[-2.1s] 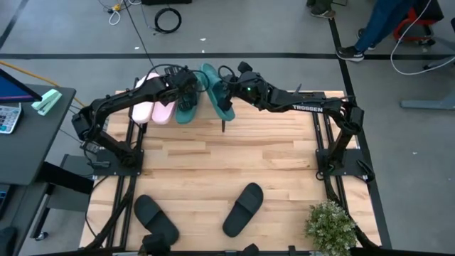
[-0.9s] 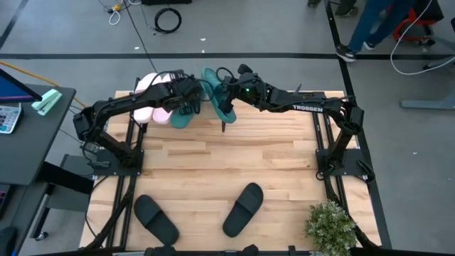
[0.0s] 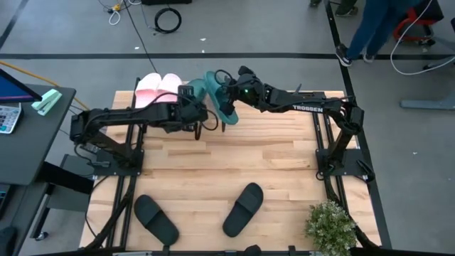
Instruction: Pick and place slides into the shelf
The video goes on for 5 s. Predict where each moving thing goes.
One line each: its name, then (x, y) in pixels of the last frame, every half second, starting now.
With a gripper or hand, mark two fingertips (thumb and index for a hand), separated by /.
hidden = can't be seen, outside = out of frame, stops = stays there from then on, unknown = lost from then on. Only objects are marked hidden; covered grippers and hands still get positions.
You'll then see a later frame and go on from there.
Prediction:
teal slide: (221, 97) (230, 85) (232, 87) (232, 88) (232, 90) (230, 97) (230, 97) (232, 96) (238, 92) (235, 96) (215, 99)
robot's left gripper: (194, 97)/(195, 105) (211, 97)/(211, 97) (220, 98)/(220, 98) (212, 93)/(212, 94) (204, 86)/(204, 86) (206, 85)/(206, 86) (206, 84)/(206, 85) (209, 81)/(212, 88) (212, 81)/(216, 89) (196, 62)/(201, 70) (166, 43)/(175, 51)
robot's right gripper: (221, 84)/(222, 84) (234, 70)/(235, 70) (235, 74)/(236, 74) (236, 75)/(236, 74) (236, 75)/(236, 74) (228, 83)/(229, 83) (229, 84)/(229, 83) (234, 80)/(234, 80) (244, 77)/(245, 77) (234, 87)/(235, 86) (213, 90)/(213, 90)

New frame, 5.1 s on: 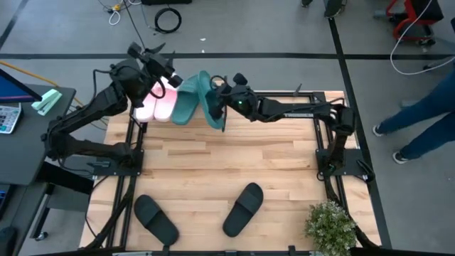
robot's left gripper: (165, 43)/(174, 51) (168, 48)/(176, 55) (167, 48)/(176, 55) (167, 50)/(174, 57) (168, 52)/(175, 58) (168, 50)/(174, 57) (168, 51)/(175, 57) (168, 53)/(174, 60) (168, 54)/(174, 61) (173, 60)/(178, 65) (195, 64)/(196, 64)
robot's right gripper: (213, 87)/(213, 87) (216, 85)/(216, 84) (212, 87)/(215, 83) (211, 84)/(216, 77) (211, 86)/(216, 80) (209, 84)/(213, 77) (210, 89)/(214, 81) (207, 92)/(212, 83) (206, 99)/(210, 89) (214, 105)/(218, 97) (230, 93)/(230, 93)

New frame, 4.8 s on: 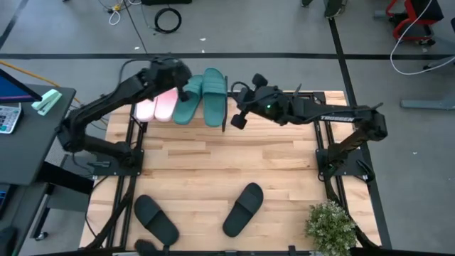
hand on the left: outside outside (171, 247)/(173, 235) (171, 245)/(175, 234) (171, 244)/(175, 232) (169, 246)/(172, 235) (158, 246)/(160, 235) (152, 248)/(152, 237) (155, 248)/(154, 237) (169, 252)/(167, 244) (177, 251)/(177, 242)
robot's left gripper: (189, 70)/(190, 72) (200, 66)/(200, 66) (207, 76)/(207, 76) (208, 80)/(208, 80) (208, 80)/(208, 80) (205, 82)/(205, 82) (197, 81)/(197, 81) (187, 75)/(187, 75) (192, 68)/(193, 70) (201, 70)/(202, 72) (209, 78)/(209, 78)
robot's right gripper: (229, 95)/(229, 94) (232, 85)/(232, 85) (226, 83)/(226, 83) (219, 85)/(219, 85) (214, 85)/(214, 85) (220, 82)/(220, 82) (222, 84)/(222, 84) (223, 84)/(223, 84) (219, 83)/(219, 82) (218, 80)/(220, 76) (220, 80)/(221, 76)

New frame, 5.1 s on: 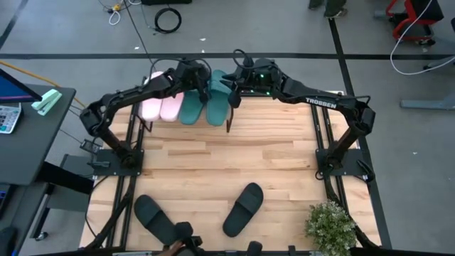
hand on the left: (178, 251)/(179, 242) (186, 252)/(185, 245) (176, 249)/(177, 239) (177, 250)/(178, 240) (172, 250)/(173, 240) (165, 249)/(167, 238) (163, 251)/(164, 241) outside outside outside outside
robot's left gripper: (211, 79)/(211, 79) (216, 84)/(216, 84) (209, 82)/(209, 82) (208, 82)/(208, 82) (207, 79)/(207, 79) (200, 74)/(200, 74) (200, 69)/(200, 69) (198, 67)/(199, 68) (198, 70)/(199, 73) (200, 86)/(200, 86) (192, 116)/(193, 118)
robot's right gripper: (220, 81)/(222, 77) (222, 83)/(224, 79) (222, 98)/(223, 95) (214, 98)/(215, 98) (216, 97)/(216, 97) (220, 101)/(220, 101) (218, 98)/(218, 98) (213, 102)/(213, 101) (217, 112)/(217, 108) (232, 135)/(233, 132) (234, 145)/(234, 143)

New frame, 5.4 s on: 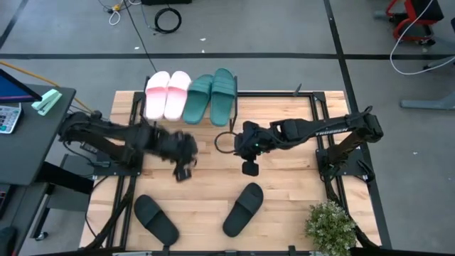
black slide: (156, 220) (156, 220) (156, 220) (154, 218) (152, 213) (160, 197) (174, 175) (187, 163) (190, 158) (186, 153) (182, 164)
robot's left gripper: (194, 159)/(194, 160) (181, 204)/(181, 207) (154, 216)/(159, 223) (150, 214)/(155, 219) (144, 206)/(148, 210) (152, 198)/(153, 198) (173, 165)/(173, 166) (182, 152)/(182, 153) (188, 149)/(189, 149) (184, 131)/(184, 132) (181, 150)/(182, 151)
robot's right gripper: (234, 155)/(234, 152) (234, 159)/(234, 156) (237, 167)/(238, 165) stops

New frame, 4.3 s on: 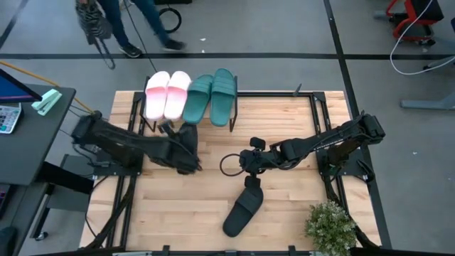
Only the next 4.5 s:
black slide: (187, 148) (183, 160) (177, 157) (172, 150) (170, 140) (169, 131) stops
robot's left gripper: (183, 135)/(184, 136) (186, 145)/(186, 146) (174, 146)/(174, 146) (170, 140)/(170, 140) (167, 129)/(167, 129) (170, 120)/(170, 120) (166, 119)/(166, 121) (168, 126)/(171, 133) (172, 151)/(175, 155) (172, 166)/(172, 166)

